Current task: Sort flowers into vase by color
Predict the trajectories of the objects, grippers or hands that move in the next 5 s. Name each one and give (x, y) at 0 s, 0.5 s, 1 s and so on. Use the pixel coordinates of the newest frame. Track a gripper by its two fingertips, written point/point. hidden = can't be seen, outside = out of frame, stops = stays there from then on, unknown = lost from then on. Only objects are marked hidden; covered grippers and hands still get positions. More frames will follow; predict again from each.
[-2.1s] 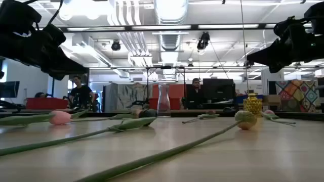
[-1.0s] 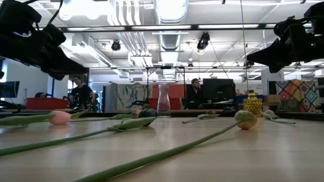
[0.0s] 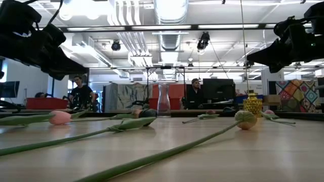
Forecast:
red tulip: (201, 117) (201, 117) (201, 117) (201, 117) (201, 117) (201, 117) (201, 117) (201, 117) (201, 117) (200, 113) (205, 88)
robot's right gripper: (248, 63)/(248, 63) (248, 63)/(248, 63) (246, 53)/(246, 53) (242, 35)/(242, 35) (210, 36)/(210, 36) (214, 53)/(214, 54) (209, 81)/(217, 85) (201, 104)/(210, 107) (200, 116)/(209, 117) (207, 115)/(209, 115) (194, 80)/(194, 80)

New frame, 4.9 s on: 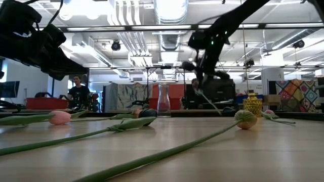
red tulip: (205, 98) (203, 51) (199, 38) (195, 26) (197, 20) (208, 24) (219, 29) (235, 38) (241, 50) (239, 58) (240, 66)
robot's left gripper: (86, 72)/(86, 72) (86, 72)/(86, 72) (86, 72)/(86, 72) (88, 68)/(88, 68) (92, 66)/(92, 66) stops
robot's right gripper: (197, 89)/(198, 89) (194, 39)/(194, 39) (215, 17)/(215, 17) outside outside (195, 1)/(195, 1) (215, 8)/(215, 8) (233, 23)/(233, 23) (236, 35)/(236, 35) (233, 45)/(233, 45) (233, 52)/(233, 52)

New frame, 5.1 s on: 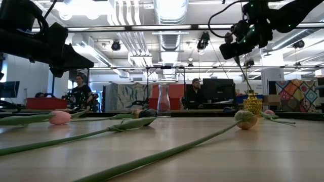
red tulip: (240, 67) (243, 75) (246, 76) (243, 76) (241, 76) (241, 76) (241, 76) (235, 52) (193, 26) (178, 37) (172, 35)
robot's left gripper: (93, 65)/(93, 65) (93, 65)/(93, 65) (95, 60)/(95, 60) (97, 49)/(97, 49) (103, 52)/(103, 52) (108, 56)/(108, 56) stops
robot's right gripper: (234, 55)/(234, 55) (236, 65)/(238, 65) (239, 62)/(245, 61) (241, 59)/(247, 58) (240, 46)/(243, 46) (232, 56)/(238, 55) (233, 66)/(237, 65) (234, 39)/(234, 39) (195, 10)/(195, 10) (177, 21)/(177, 21) (175, 17)/(175, 17)

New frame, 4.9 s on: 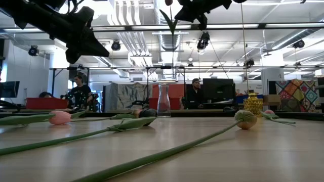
red tulip: (173, 35) (171, 36) (162, 39) (161, 36) (166, 39) (169, 41) (172, 44) (170, 45) (168, 47) (169, 49) (170, 51)
robot's right gripper: (176, 18)/(176, 18) (175, 19)/(175, 19) (168, 23)/(168, 23) (169, 19)/(169, 19) (173, 25)/(173, 25) (175, 27)/(175, 27) (174, 26)/(174, 26) (174, 26)/(174, 26) (172, 29)/(172, 29) stops

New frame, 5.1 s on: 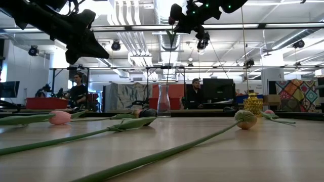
red tulip: (171, 51) (172, 61) (173, 65) (167, 75) (168, 77) stops
robot's left gripper: (108, 57)/(108, 57) (108, 57)/(108, 57) (108, 57)/(108, 57) (108, 57)/(108, 57) (108, 57)/(108, 57) (109, 56)/(109, 56) (110, 54)/(110, 54) (110, 54)/(110, 54) (111, 53)/(111, 53) (121, 72)/(121, 72) (116, 101)/(118, 100)
robot's right gripper: (174, 31)/(174, 31) (175, 43)/(175, 43) (175, 47)/(175, 47) (167, 57)/(167, 57) (163, 60)/(166, 61) (169, 47)/(174, 49) (179, 39)/(179, 39) (172, 62)/(172, 62) (174, 46)/(174, 46) (194, 25)/(194, 25) (198, 40)/(198, 40)

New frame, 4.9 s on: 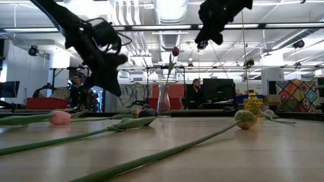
peach tulip: (112, 118) (112, 118) (115, 110) (127, 68) (136, 36) (141, 19) (147, 13) (180, 16) (230, 30) (244, 46) (246, 58)
pink tulip: (26, 120) (26, 120) (28, 121) (36, 123) (42, 124) stops
robot's left gripper: (119, 96)/(119, 96) (111, 114)/(117, 114) (117, 119)/(118, 119) (135, 74)/(135, 74) (143, 22)/(143, 22) (148, 9)/(148, 9) (148, 10)/(148, 9) (147, 19)/(148, 11) (147, 22)/(148, 13) (147, 24)/(147, 15) (146, 25)/(147, 17)
robot's right gripper: (196, 41)/(196, 41) (203, 35)/(203, 35) (203, 35)/(203, 35) (190, 26)/(190, 26) (165, 8)/(167, 17) (152, 1)/(154, 13) (151, 1)/(151, 2) (178, 2)/(178, 3) (229, 14)/(229, 14) (238, 36)/(238, 35) (239, 45)/(239, 45)

